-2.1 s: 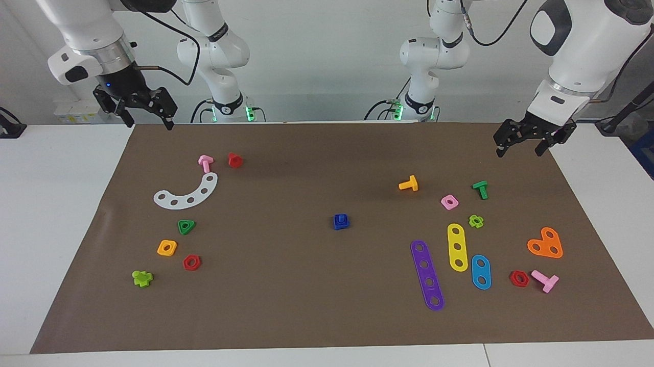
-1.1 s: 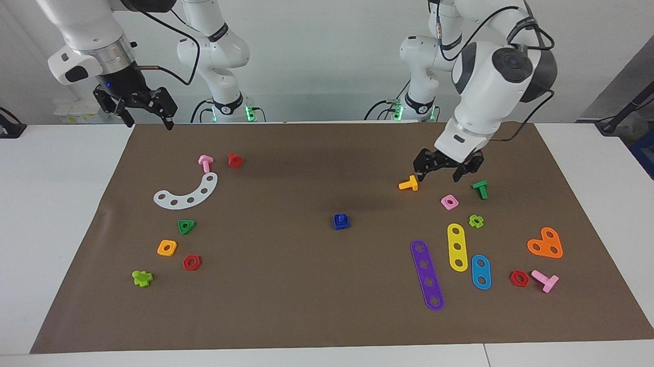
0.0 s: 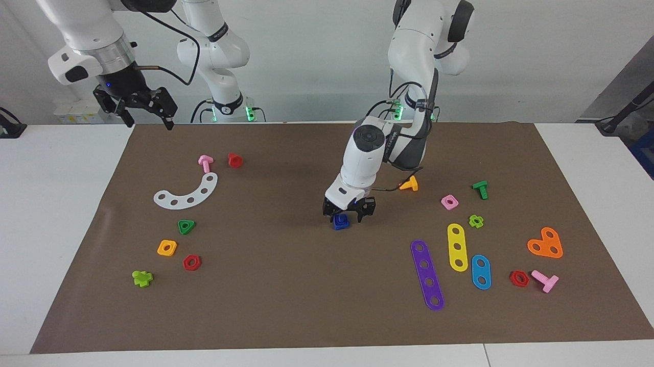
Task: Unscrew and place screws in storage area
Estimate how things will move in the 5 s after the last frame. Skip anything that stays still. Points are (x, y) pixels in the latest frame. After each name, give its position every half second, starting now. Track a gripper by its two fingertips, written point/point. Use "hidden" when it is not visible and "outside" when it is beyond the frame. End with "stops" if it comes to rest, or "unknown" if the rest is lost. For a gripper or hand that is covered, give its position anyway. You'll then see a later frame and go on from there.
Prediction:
blue square nut: (340, 220) (340, 220) (340, 220) (340, 220) (340, 220) (340, 219) (338, 216) (374, 225) (402, 223) (412, 217) (412, 216)
robot's left gripper: (332, 220)/(358, 220) (329, 219)/(352, 219) (330, 219)/(351, 220) (329, 218)/(348, 219) (332, 219)/(346, 220) (333, 219)/(346, 220) (330, 216)/(344, 217) (356, 218)/(371, 217) (402, 223)/(416, 223) (406, 212)/(422, 213) (409, 214)/(436, 215)

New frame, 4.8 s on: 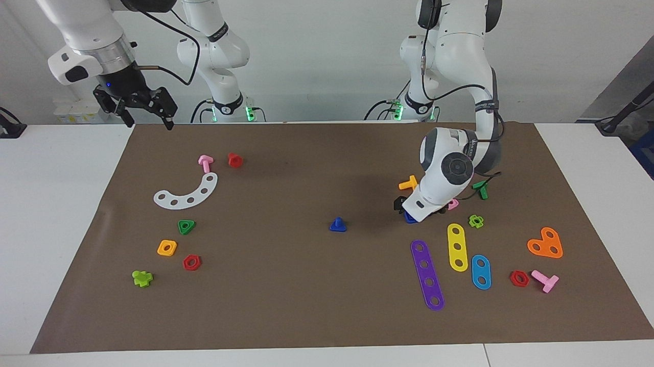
blue triangle-head screw: (338, 225) (338, 225) (338, 225) (338, 225) (338, 225) (338, 225) (338, 225) (336, 226) (316, 226) (233, 218) (222, 222)
robot's left gripper: (401, 211)/(428, 213) (447, 216)/(476, 215) (507, 189)/(538, 188) (515, 163)/(550, 163) (515, 158)/(551, 158) (513, 159)/(549, 160) (518, 159)/(553, 159) stops
robot's right gripper: (132, 124)/(169, 127) (132, 124)/(169, 127) (143, 129)/(181, 131) (241, 174)/(276, 175) (328, 216)/(358, 216) (325, 226)/(349, 225) (329, 223)/(343, 222) (333, 222)/(340, 222) (319, 224)/(325, 224) (222, 213)/(228, 213) (205, 220)/(210, 220)

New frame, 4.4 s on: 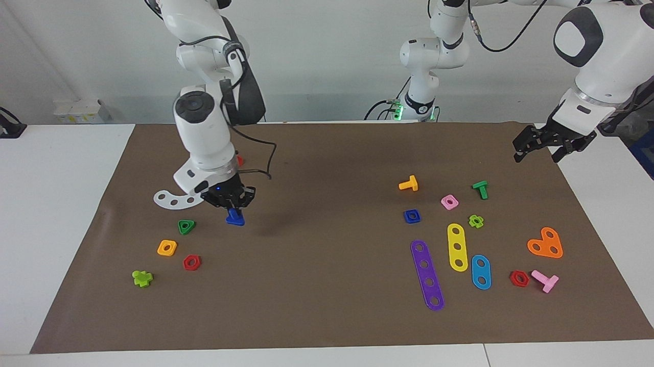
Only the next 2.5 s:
blue triangle-head screw: (235, 217) (224, 222) (213, 226) stops
robot's right gripper: (232, 213)/(238, 213) (204, 219)/(209, 219) (201, 221)/(215, 220) (165, 200)/(198, 200) (124, 135)/(161, 138) (126, 130)/(163, 133)

